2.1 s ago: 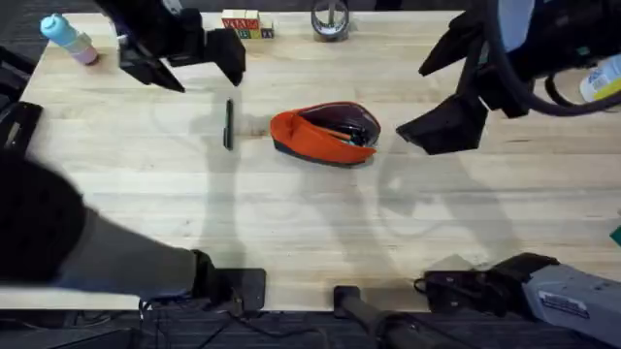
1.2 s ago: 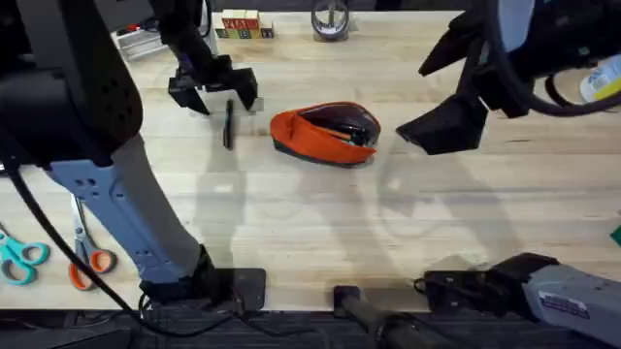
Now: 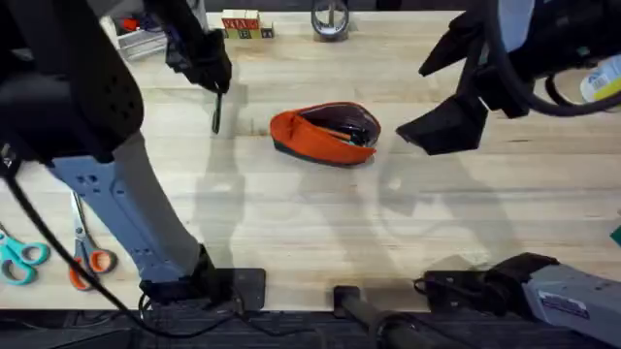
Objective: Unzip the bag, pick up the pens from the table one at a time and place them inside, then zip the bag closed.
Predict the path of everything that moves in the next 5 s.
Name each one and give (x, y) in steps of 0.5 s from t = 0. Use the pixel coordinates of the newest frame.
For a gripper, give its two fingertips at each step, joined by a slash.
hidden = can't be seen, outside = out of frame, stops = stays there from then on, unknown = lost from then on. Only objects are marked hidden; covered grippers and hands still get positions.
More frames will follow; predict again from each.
black pen: (218, 106) (247, 79) (277, 53) (301, 43) (320, 58) (338, 73) (341, 83) (340, 91) (340, 100) (339, 112) (338, 122)
robot's left gripper: (222, 88)/(222, 88) (208, 13)/(208, 13) (268, 1)/(268, 1) (338, 6)/(338, 6) (361, 32)/(361, 32) (357, 59)/(357, 59) (360, 82)/(360, 82) (354, 95)/(354, 95) (353, 96)/(353, 96) (350, 83)/(355, 113) (339, 80)/(354, 105)

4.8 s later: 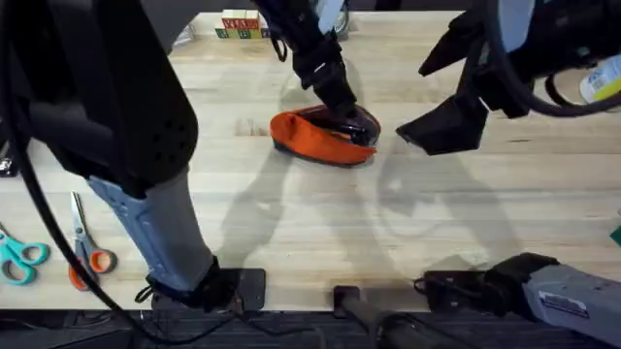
robot's left gripper: (348, 84)/(357, 111) (326, 63)/(350, 87) (300, 23)/(338, 54) (253, 22)/(296, 49) (219, 58)/(264, 79) (209, 73)/(252, 89) (208, 75)/(250, 97) (229, 66)/(252, 105) (233, 65)/(248, 103) (248, 66)/(255, 105) (250, 67)/(252, 109)

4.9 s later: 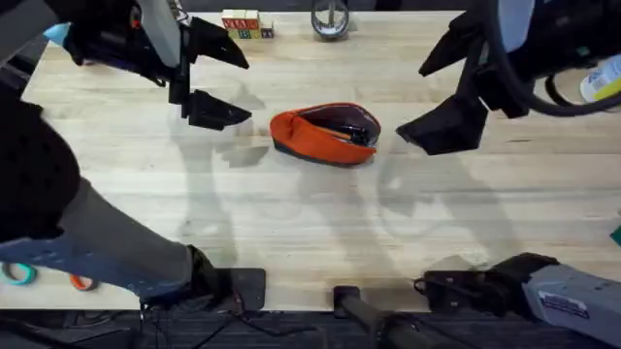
robot's left gripper: (249, 67)/(251, 110) (257, 68)/(259, 108) (263, 76)/(265, 111) (265, 82)/(266, 118) (265, 89)/(263, 125) stops
robot's right gripper: (399, 126)/(420, 72) (399, 126)/(420, 72) (399, 126)/(420, 72) (399, 126)/(420, 72) (399, 126)/(420, 72) (399, 126)/(420, 72) (398, 140)/(415, 88) (354, 108)/(378, 81) (329, 104)/(379, 103) (317, 108)/(373, 122) (297, 116)/(351, 132)

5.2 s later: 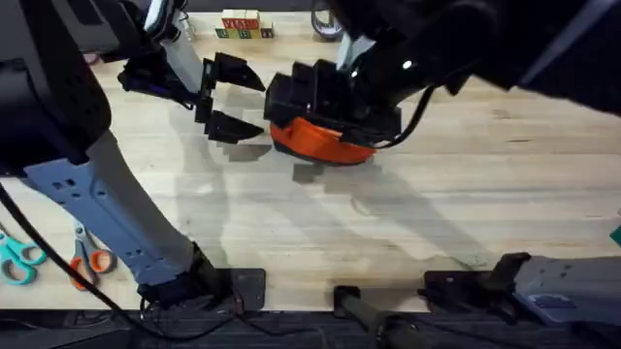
robot's right gripper: (286, 123)/(341, 136) (274, 137)/(327, 144) (271, 133)/(321, 143) (268, 132)/(318, 142) (261, 125)/(309, 135) (262, 121)/(310, 130) (275, 121)/(313, 129) (286, 121)/(306, 126) (296, 123)/(296, 123) stops

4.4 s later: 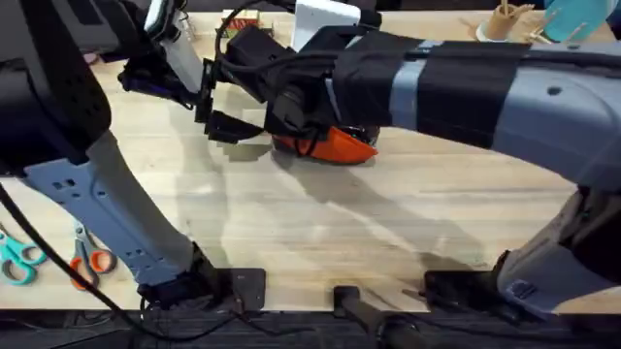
robot's left gripper: (265, 90)/(263, 125) (265, 90)/(263, 126) (276, 94)/(272, 129) (287, 101)/(282, 129) (284, 114)/(284, 115) stops
robot's right gripper: (298, 124)/(298, 125) (299, 122)/(299, 122) (299, 122)/(299, 122) (299, 122)/(299, 122) (299, 122)/(299, 122) (299, 122)/(299, 122) (316, 128)/(316, 128) (328, 130)/(328, 130) (345, 127)/(345, 127) (364, 129)/(364, 129) (392, 122)/(392, 122)

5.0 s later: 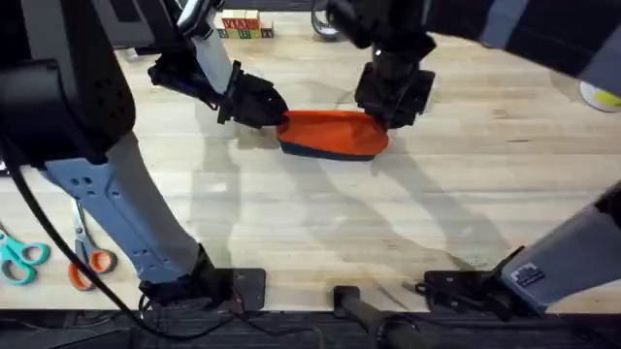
robot's left gripper: (288, 114)/(288, 114) (288, 114)/(288, 114) (288, 114)/(288, 114) (288, 114)/(288, 114) (287, 114)/(287, 115) (287, 114)/(287, 115) (287, 114)/(287, 115) (287, 114)/(287, 115) (288, 110)/(286, 119) (288, 96)/(282, 132) (267, 75)/(263, 110)
robot's right gripper: (392, 122)/(392, 122) (403, 118)/(403, 118) (412, 117)/(412, 117) (415, 124)/(416, 124) (445, 130)/(445, 130) (449, 129)/(449, 129) (455, 97)/(455, 97) (426, 95)/(426, 95) (404, 108)/(449, 101) stops

